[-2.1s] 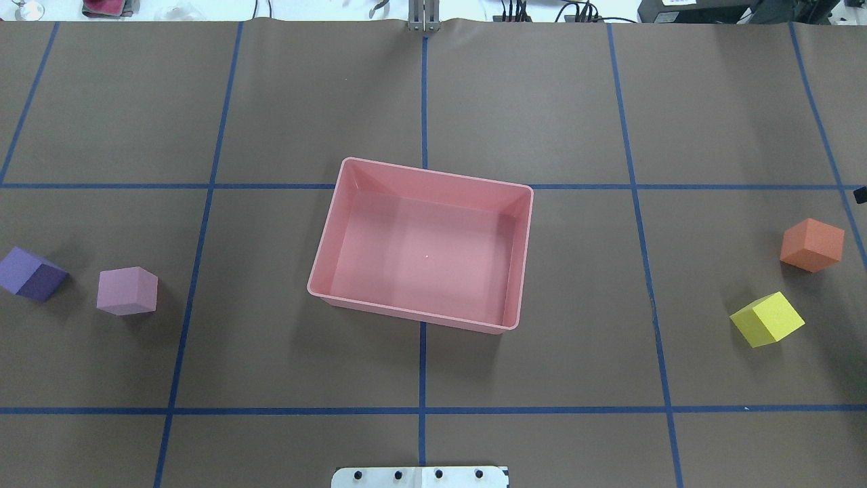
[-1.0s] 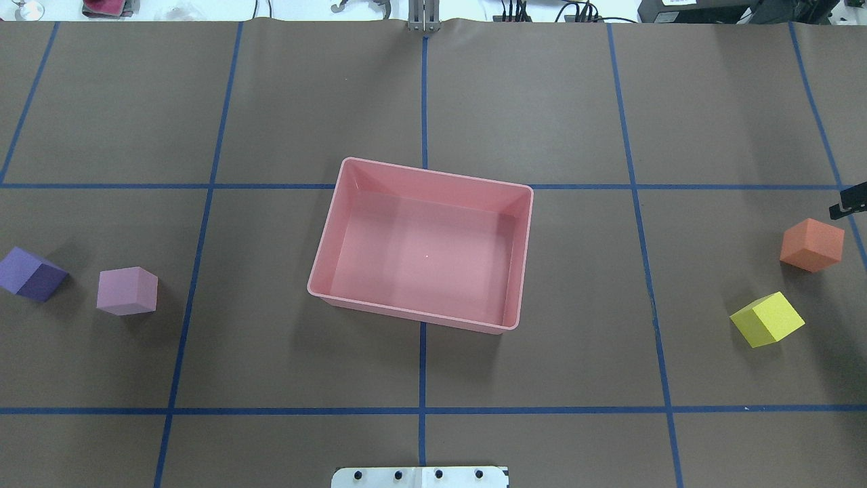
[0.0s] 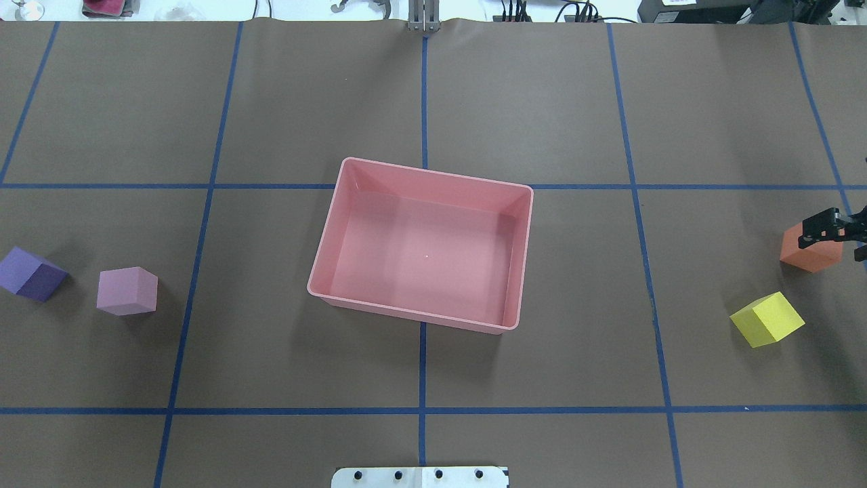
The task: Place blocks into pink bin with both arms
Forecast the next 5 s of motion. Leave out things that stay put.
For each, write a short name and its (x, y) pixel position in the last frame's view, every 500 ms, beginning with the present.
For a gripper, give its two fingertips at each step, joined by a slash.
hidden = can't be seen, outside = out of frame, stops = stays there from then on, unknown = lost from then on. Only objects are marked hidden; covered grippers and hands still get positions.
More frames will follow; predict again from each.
orange block: (811, 245) (814, 247) (815, 247) (787, 235) (676, 196) (548, 218) (484, 252) (475, 273) (466, 289) (454, 289) (454, 289)
purple block: (31, 274) (31, 274) (31, 274) (31, 274) (31, 274) (31, 274) (31, 274) (31, 274) (32, 274) (36, 274) (83, 253)
robot's left gripper: outside outside outside outside outside/(6, 229) outside/(6, 254) outside/(21, 267) outside/(34, 284) (12, 263)/(53, 281) (30, 264)/(57, 276) (65, 246)/(94, 253)
robot's right gripper: (801, 245)/(853, 256) (804, 248)/(857, 259) (796, 243)/(846, 254) (774, 230)/(806, 240) (663, 179)/(694, 194) (518, 197)/(548, 217) (464, 246)/(496, 264) (458, 267)/(489, 283) (451, 265)/(496, 289) (464, 233)/(514, 262) (565, 188)/(619, 218)

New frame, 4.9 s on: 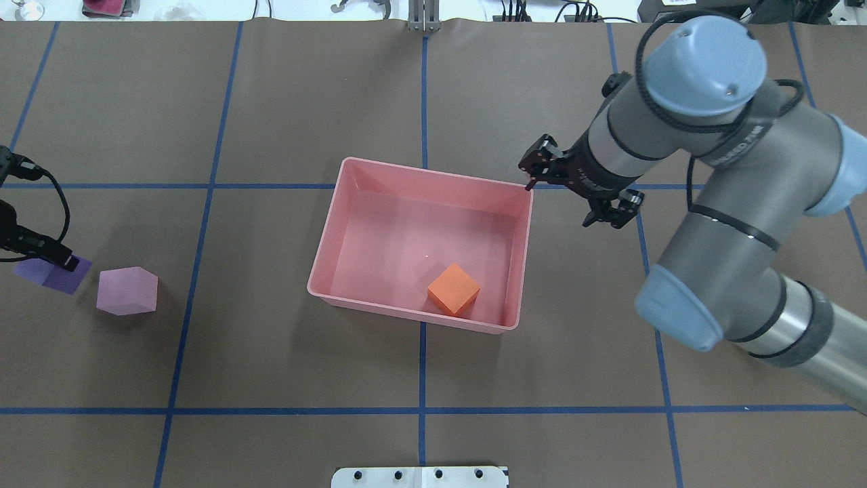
purple block: (53, 268) (160, 212) (272, 225) (384, 246) (395, 257) (393, 263) (392, 264) stops
yellow block: (767, 319) (767, 319) (767, 319) (767, 319) (767, 319) (767, 319) (767, 319) (767, 319) (765, 316) (727, 295) (632, 262)
robot's left gripper: (51, 257)/(79, 266) (144, 204)/(178, 203) (287, 230)/(325, 226) (373, 241)/(412, 239) (381, 251)/(418, 250) (380, 256)/(415, 255) (379, 257)/(414, 256) (376, 256)/(420, 255) (333, 249)/(390, 249) (184, 266)/(242, 275) (90, 284)/(149, 290)
robot's right gripper: (533, 189)/(584, 221) (654, 206)/(713, 226) (744, 245)/(804, 236) (764, 267)/(817, 250) (748, 296)/(794, 276) (756, 320)/(802, 299) (758, 327)/(803, 307) (754, 330)/(798, 310) (753, 326)/(782, 313) (724, 309)/(752, 298) (607, 243)/(641, 241)

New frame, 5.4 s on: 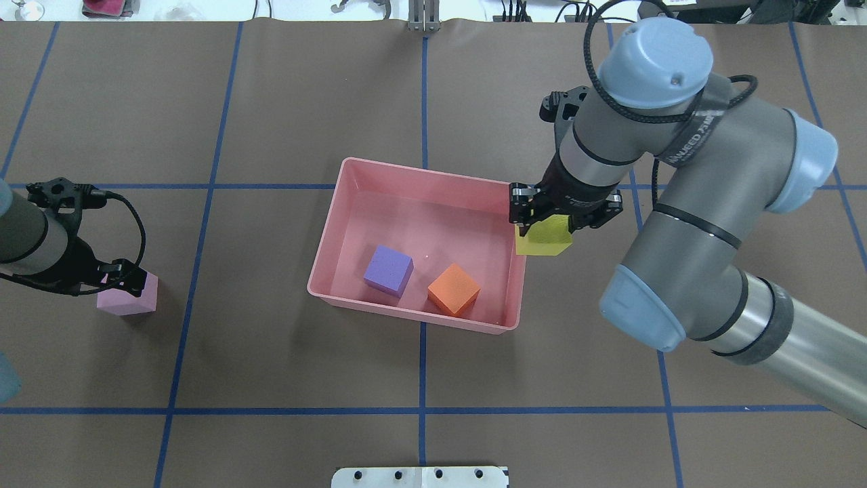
yellow block: (543, 233) (504, 242) (475, 248) (467, 248) (462, 243) (462, 229) stops
light pink block: (127, 290) (127, 290) (130, 289) (139, 285) (157, 278) (187, 264) (276, 217) (363, 188) (395, 208) (398, 211) (403, 213)
robot's left gripper: (84, 291)/(141, 292) (96, 289)/(152, 288) (102, 288)/(156, 287) (116, 288)/(154, 287) (136, 278)/(169, 277) (172, 263)/(205, 259) (256, 218)/(291, 209) (346, 187)/(381, 177) (379, 205)/(412, 197) (383, 209)/(415, 202) (380, 213)/(417, 205)
robot's right gripper: (526, 231)/(563, 233) (479, 239)/(516, 242) (453, 247)/(488, 251) (446, 246)/(480, 250) (443, 248)/(479, 252) (441, 240)/(492, 246) (480, 229)/(535, 237) (539, 210)/(593, 218) (571, 201)/(626, 209) (581, 203)/(636, 210) (582, 202)/(637, 210)

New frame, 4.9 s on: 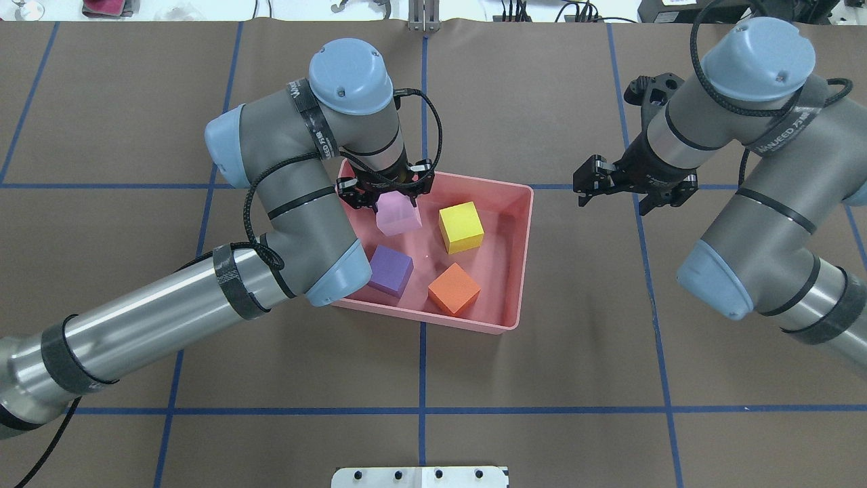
robot's left gripper: (382, 211)/(414, 204) (375, 211)/(427, 201) (316, 180)/(373, 172) (103, 134)/(164, 143) outside outside outside outside outside outside outside
robot's right gripper: (582, 203)/(637, 210) (584, 199)/(639, 207) (626, 178)/(681, 186) (747, 160)/(803, 159) (846, 170)/outside outside outside outside outside outside outside

